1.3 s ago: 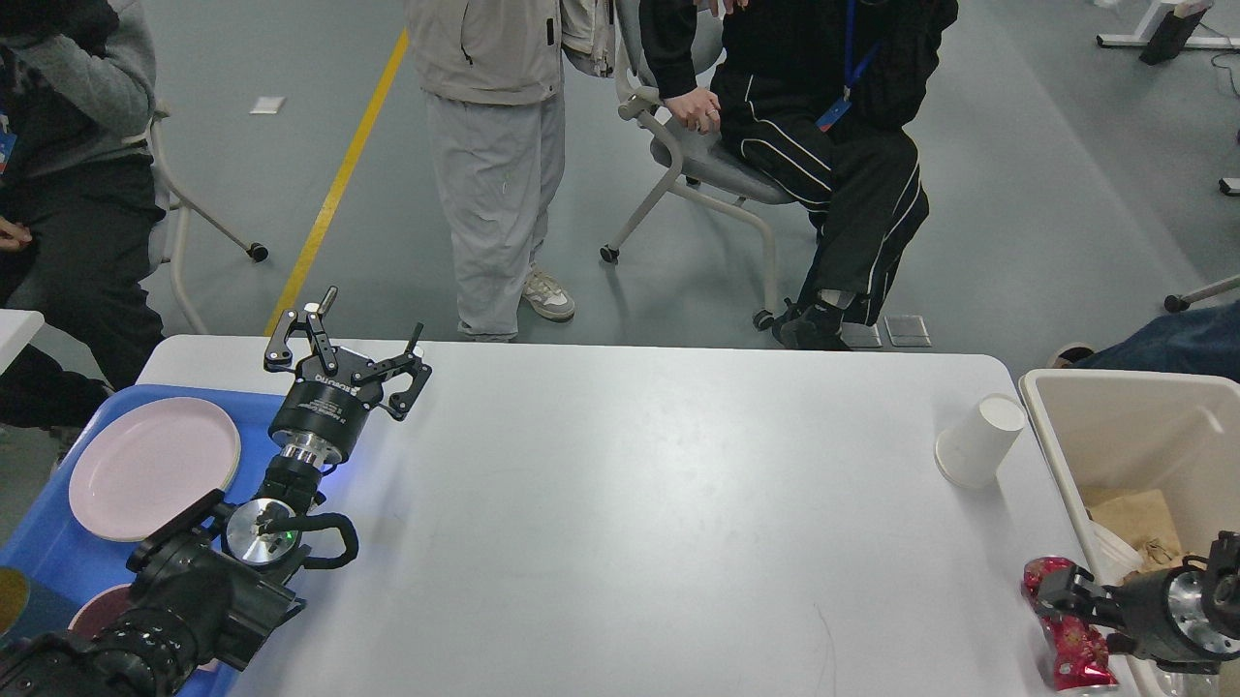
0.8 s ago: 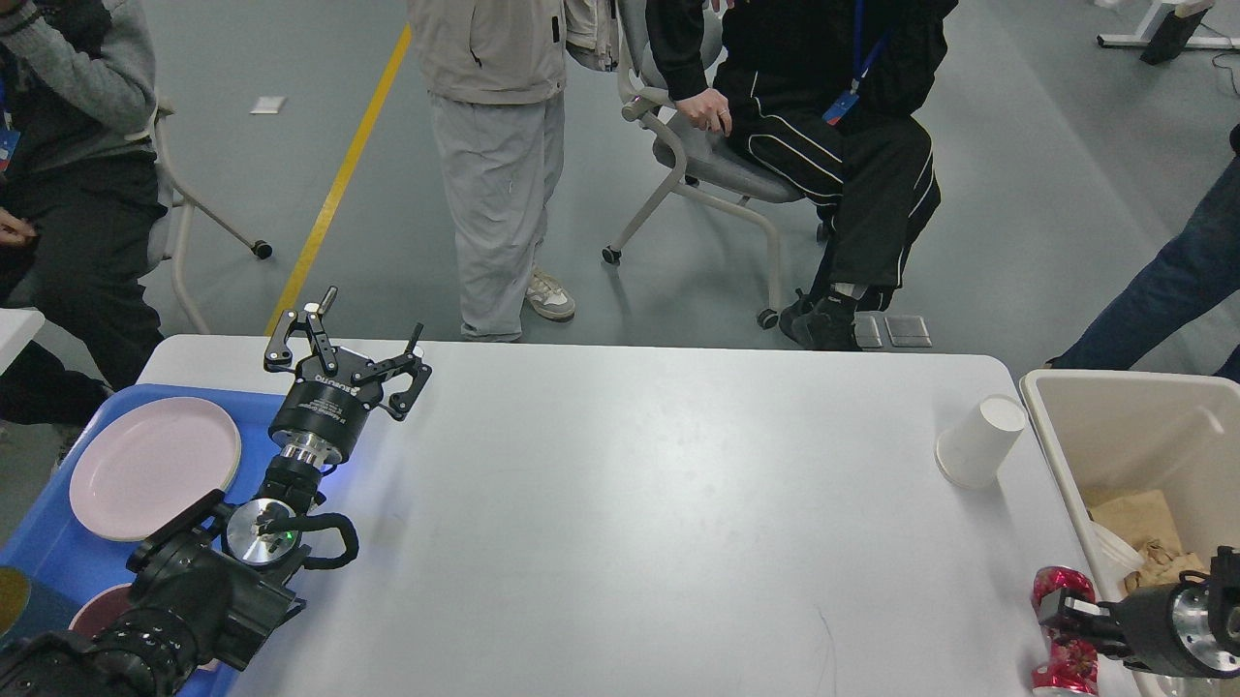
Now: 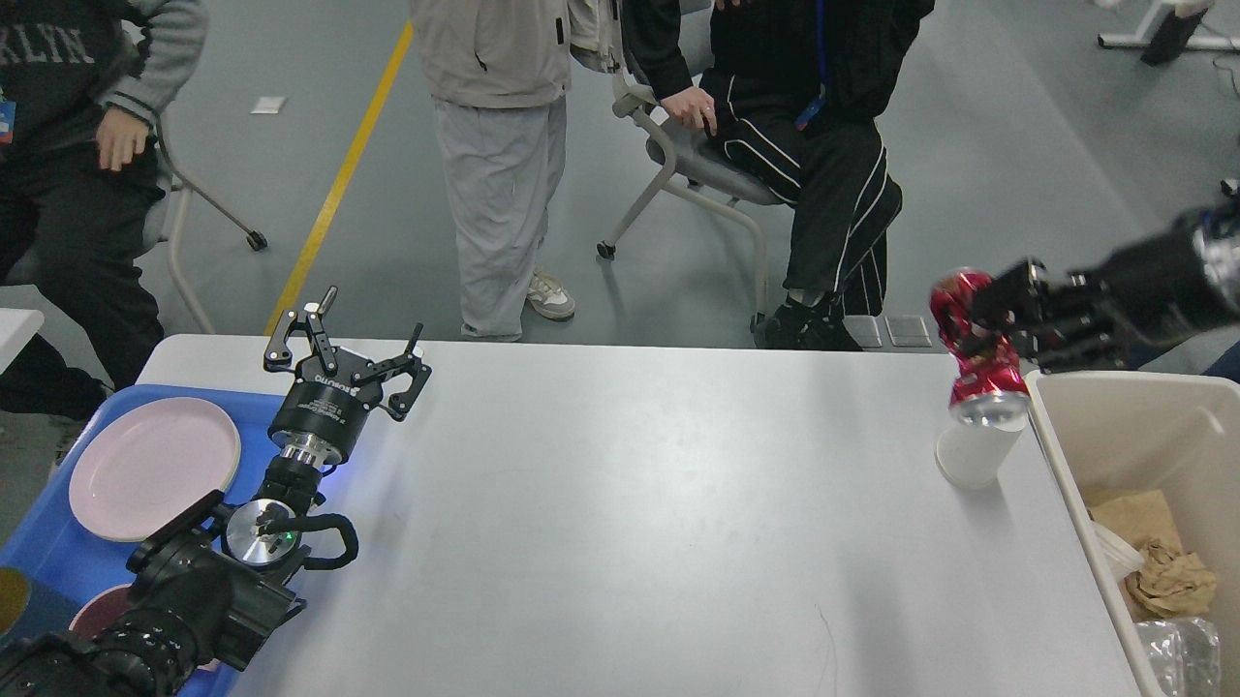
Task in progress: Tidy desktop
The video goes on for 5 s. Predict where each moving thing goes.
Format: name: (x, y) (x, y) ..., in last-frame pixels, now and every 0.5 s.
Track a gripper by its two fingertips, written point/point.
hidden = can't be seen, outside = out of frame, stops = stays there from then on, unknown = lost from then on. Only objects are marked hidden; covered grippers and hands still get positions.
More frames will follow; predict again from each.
crushed red can: (978, 348) (937, 328) (1136, 429) (1204, 527) (1143, 553) stops
robot's right gripper: (949, 349)/(949, 349) (882, 347)/(882, 347) outside (1228, 458)/outside (1195, 358)/outside (938, 224)/(1010, 266) (931, 347)/(1007, 382) (998, 382)/(1069, 422) (987, 393)/(1053, 436) (978, 384)/(1043, 427) (988, 423)/(988, 423)

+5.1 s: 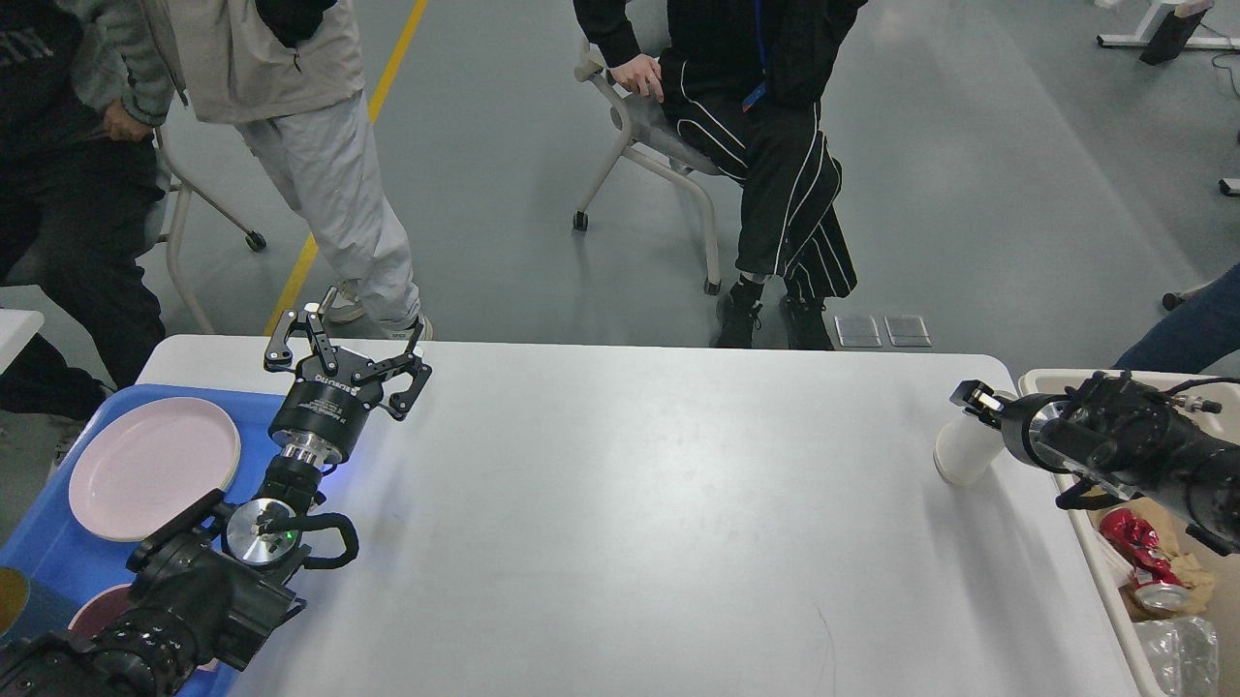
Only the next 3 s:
white paper cup: (975, 441) (957, 384) (878, 373) (986, 394) (1129, 451) (1135, 526) (1116, 560)
robot's right gripper: (990, 421)/(990, 421) (983, 388)/(983, 388) (840, 331)/(840, 331) (971, 373)/(971, 373) (1212, 404)/outside (1196, 411)/outside (1096, 295)/(1115, 365)

